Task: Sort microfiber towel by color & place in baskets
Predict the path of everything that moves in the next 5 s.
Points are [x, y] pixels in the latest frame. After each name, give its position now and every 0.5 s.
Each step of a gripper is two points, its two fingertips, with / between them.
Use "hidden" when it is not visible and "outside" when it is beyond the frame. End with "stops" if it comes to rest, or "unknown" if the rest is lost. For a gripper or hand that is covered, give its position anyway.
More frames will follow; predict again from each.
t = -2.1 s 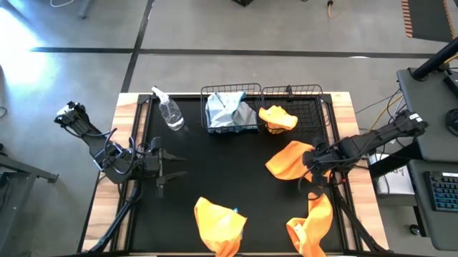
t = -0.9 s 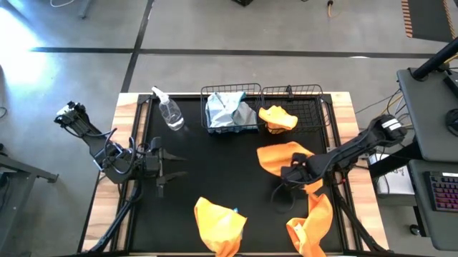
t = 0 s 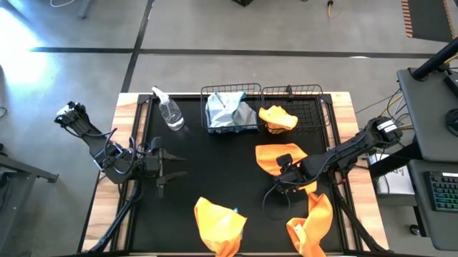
orange microfiber towel: [287, 164] [287, 166] [288, 167] [289, 167] [289, 168] [289, 168] [289, 168] [285, 170] [270, 156] [256, 136] [267, 121]
right gripper: [288, 163]/[299, 187] [287, 160]/[298, 183] [283, 153]/[293, 176] [283, 151]/[287, 174] [281, 150]/[282, 172] [281, 155]/[281, 168] [280, 160]/[279, 165] [274, 156]/[273, 160] [261, 140]/[261, 144] [258, 122]/[258, 127] [270, 109]/[271, 113]

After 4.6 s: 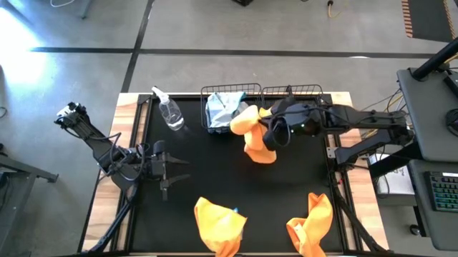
orange microfiber towel: [255, 133] [271, 116] [285, 102] [295, 92] [302, 85] [305, 84] [302, 87] [287, 99] [283, 104] [282, 107] [283, 108]
left gripper: [190, 163]/[190, 176] [188, 160]/[188, 174] [186, 159]/[186, 172] [185, 158]/[185, 171] [184, 157]/[185, 170] [184, 157]/[185, 170] [184, 157]/[185, 170] [184, 157]/[185, 170] [184, 157]/[185, 170] [184, 157]/[185, 170] [183, 151]/[184, 165]
right gripper: [258, 119]/[259, 124] [274, 105]/[275, 109] [287, 93]/[288, 96] [296, 82]/[297, 86] [303, 74]/[303, 78] [303, 74]/[304, 78] [301, 77]/[301, 80] [290, 89]/[291, 93] [289, 95]/[289, 106] [289, 101]/[288, 120] [291, 129]/[294, 149]

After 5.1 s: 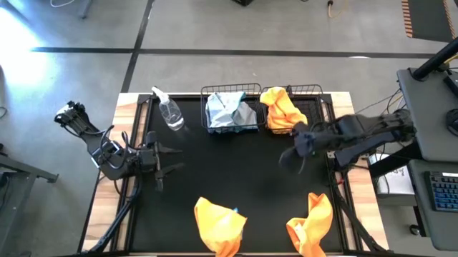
left gripper: [182, 151]/[184, 164] [182, 151]/[185, 163] [184, 153]/[185, 166] [192, 167]/[192, 179] [196, 173]/[195, 187] [195, 171]/[195, 186] [195, 171]/[195, 186] [200, 176]/[200, 191] stops
right gripper: [291, 133]/[295, 153] [283, 174]/[293, 195] [291, 196]/[304, 213] [305, 217]/[317, 234] [304, 226]/[317, 243] [301, 228]/[314, 244] [302, 229]/[312, 242] [305, 231]/[308, 236] [306, 231]/[308, 234] [304, 233]/[307, 237] [303, 236]/[306, 239]

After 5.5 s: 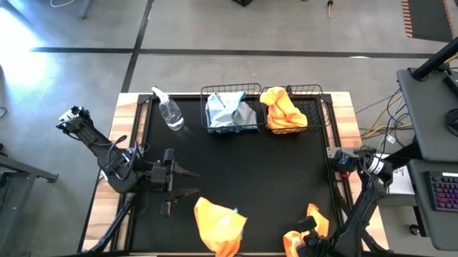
orange microfiber towel with tag: [306, 235] [296, 239] [285, 243] [275, 239] [263, 201] [261, 134] [282, 76] [307, 57] [301, 76] [296, 105] [293, 110]
left gripper: [200, 176]/[200, 190] [200, 176]/[200, 190] [200, 176]/[200, 190] [200, 176]/[200, 190] [200, 176]/[200, 189] [200, 174]/[200, 188] [198, 171]/[199, 185] [195, 163]/[197, 178] [193, 160]/[195, 174] [192, 159]/[193, 173] [189, 156]/[191, 170]
right gripper: [302, 238]/[304, 242] [297, 242]/[299, 246] [291, 246]/[293, 249] [285, 240]/[286, 243] [275, 196]/[276, 200] [273, 136]/[273, 140] [285, 84]/[286, 87] [300, 61]/[301, 64] [296, 75]/[298, 79] [294, 89]/[293, 96] [289, 93]/[283, 112]

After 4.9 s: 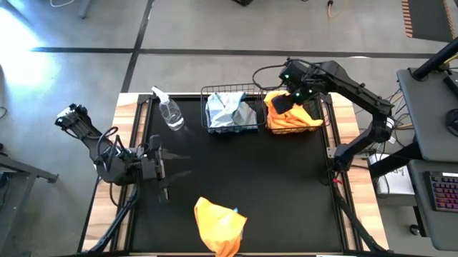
right gripper: [295, 89]/[288, 107] [266, 109]/[265, 131] [254, 140]/[254, 162] [242, 171]/[244, 193] [230, 202]/[233, 224] [226, 205]/[230, 227] [222, 208]/[227, 230] [219, 211]/[224, 231] [218, 215]/[221, 227] [217, 217]/[219, 223] [215, 216]/[217, 220]

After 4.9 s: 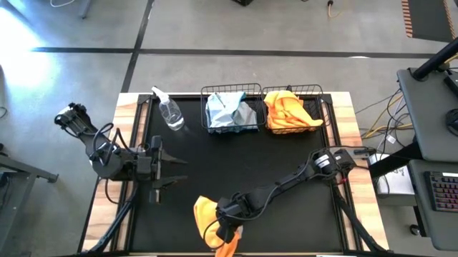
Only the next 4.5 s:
orange microfiber towel: [216, 226] [213, 226] [193, 213] [181, 197] [196, 170] [212, 148] [227, 127] [242, 107] [263, 87] [279, 72]
left gripper: [188, 163]/[188, 177] [186, 161]/[186, 176] [183, 158]/[183, 173] [180, 157]/[180, 170] [177, 158]/[176, 172] [176, 159]/[174, 172] [175, 158]/[173, 172] [175, 158]/[173, 171] [170, 153]/[168, 166] [164, 146]/[161, 159]
right gripper: [216, 217]/[218, 221] [211, 211]/[213, 216] [196, 203]/[197, 206] [186, 191]/[187, 194] [200, 165]/[199, 169] [213, 144]/[212, 147] [226, 126]/[225, 129] [238, 107]/[238, 111] [259, 86]/[258, 89] [277, 71]/[277, 74]

